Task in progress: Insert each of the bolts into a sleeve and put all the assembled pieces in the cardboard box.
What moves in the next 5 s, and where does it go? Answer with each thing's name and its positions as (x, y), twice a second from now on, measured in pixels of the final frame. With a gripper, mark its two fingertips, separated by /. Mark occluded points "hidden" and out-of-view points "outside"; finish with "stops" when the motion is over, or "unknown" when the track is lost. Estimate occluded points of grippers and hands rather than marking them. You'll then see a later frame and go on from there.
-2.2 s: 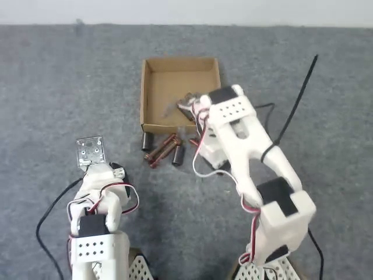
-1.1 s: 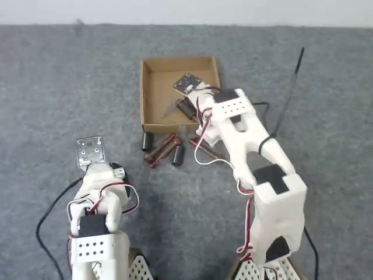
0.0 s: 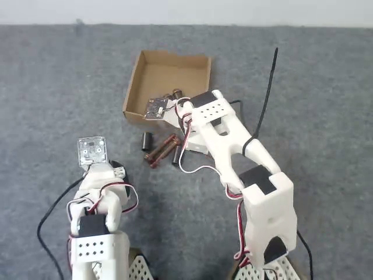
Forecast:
right gripper: (204, 138)/(211, 125) (205, 139)/(212, 126) (207, 136)/(214, 124) (208, 135)/(215, 124) (207, 136)/(214, 125) (205, 138)/(212, 127) (207, 137)/(213, 128) (208, 137)/(214, 129) (214, 131)/(221, 124) (239, 121)/(247, 117) (290, 108)/(300, 109)

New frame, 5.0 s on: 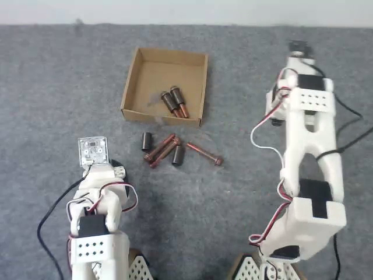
left gripper: (107, 162)/(111, 160) (112, 157)/(117, 156) (133, 141)/(138, 143) (173, 146)/(176, 150) (188, 149)/(188, 159) (198, 147)/(197, 161) (205, 150)/(202, 164) (212, 153)/(209, 163) (209, 150)/(208, 157) (183, 136)/(187, 141) (148, 141)/(154, 143)
right gripper: (290, 108)/(300, 109) (294, 130)/(304, 132) (305, 135)/(315, 138) (309, 138)/(319, 141) (312, 140)/(322, 143) (312, 140)/(322, 143) (311, 140)/(321, 144) (311, 141)/(321, 144) (310, 140)/(320, 144) (307, 139)/(317, 142) (294, 126)/(304, 128)

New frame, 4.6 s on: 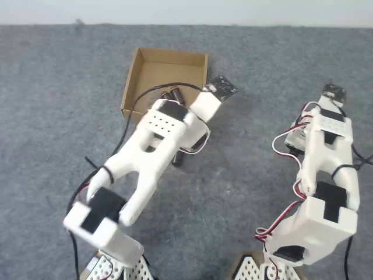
copper bolt: hidden hidden hidden hidden hidden hidden hidden hidden hidden (92, 114) (123, 96)
black sleeve: hidden hidden hidden (235, 54) (223, 58) (199, 88) (179, 125) (179, 145) (187, 146) stops
left gripper: (178, 133)/(183, 138) (141, 142)/(147, 144) (104, 152)/(111, 151) (89, 157)/(96, 155) (89, 156)/(96, 155) (90, 156)/(97, 154) (90, 156)/(97, 155) (90, 157)/(97, 155) (89, 155)/(96, 153) (87, 119)/(95, 117) (118, 93)/(127, 92)
right gripper: (306, 139)/(316, 142) (290, 123)/(301, 125) (275, 107)/(285, 108) (245, 74)/(257, 73) (217, 59)/(230, 57) (193, 89)/(205, 85) (173, 126)/(185, 120) (173, 147)/(185, 138) (180, 149)/(192, 139) stops

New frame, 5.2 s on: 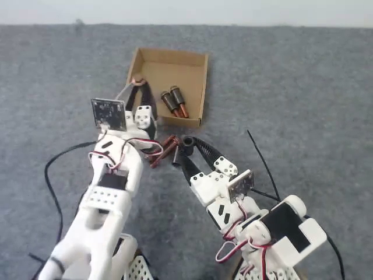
copper bolt: (139, 87) (173, 107) (186, 120) (186, 122) (185, 124) (181, 122) (183, 128) (185, 135) (185, 143) stops
left gripper: (134, 84)/(144, 84) (167, 103)/(178, 107) (180, 116)/(191, 120) (180, 117)/(191, 121) (179, 120)/(190, 124) (175, 118)/(187, 122) (177, 123)/(189, 128) (180, 131)/(191, 136) (180, 139)/(191, 144) (180, 140)/(191, 144) (178, 139)/(193, 146)

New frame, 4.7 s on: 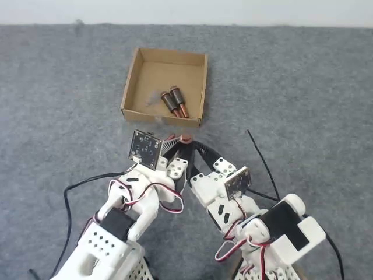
copper bolt: (186, 145) (188, 145) (189, 146) (190, 146) (191, 147) (191, 147) (194, 149) (197, 150) (196, 149) (196, 144) (206, 134)
black sleeve: (188, 149) (188, 149) (189, 149) (190, 149) (191, 149) (191, 149) (194, 150) (196, 151) (195, 148) (195, 143) (205, 132)
left gripper: (181, 140)/(192, 144) (176, 139)/(194, 147) (172, 137)/(197, 149) (184, 139)/(211, 153) (158, 134)/(178, 142) (109, 127)/(115, 127) (106, 140)/(112, 140) (104, 153)/(109, 153) (104, 160)/(108, 159) stops
right gripper: (181, 149)/(194, 142) (182, 149)/(195, 141) (183, 149)/(196, 140) (184, 149)/(197, 140) (185, 149)/(198, 140) (185, 149)/(198, 140) (188, 150)/(200, 142) (190, 151)/(203, 143) (188, 148)/(200, 141) (188, 144)/(200, 138) (200, 132)/(212, 126)

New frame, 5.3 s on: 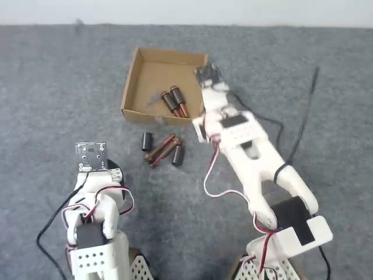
right gripper: (206, 121)/(217, 117) (196, 92)/(207, 88) (186, 87)/(196, 85) (183, 93)/(194, 90) (181, 93)/(194, 89) (181, 83)/(196, 79) (186, 89)/(201, 85) (181, 135)/(196, 128) (175, 148)/(189, 141) (173, 154)/(186, 148) (172, 155)/(185, 150)

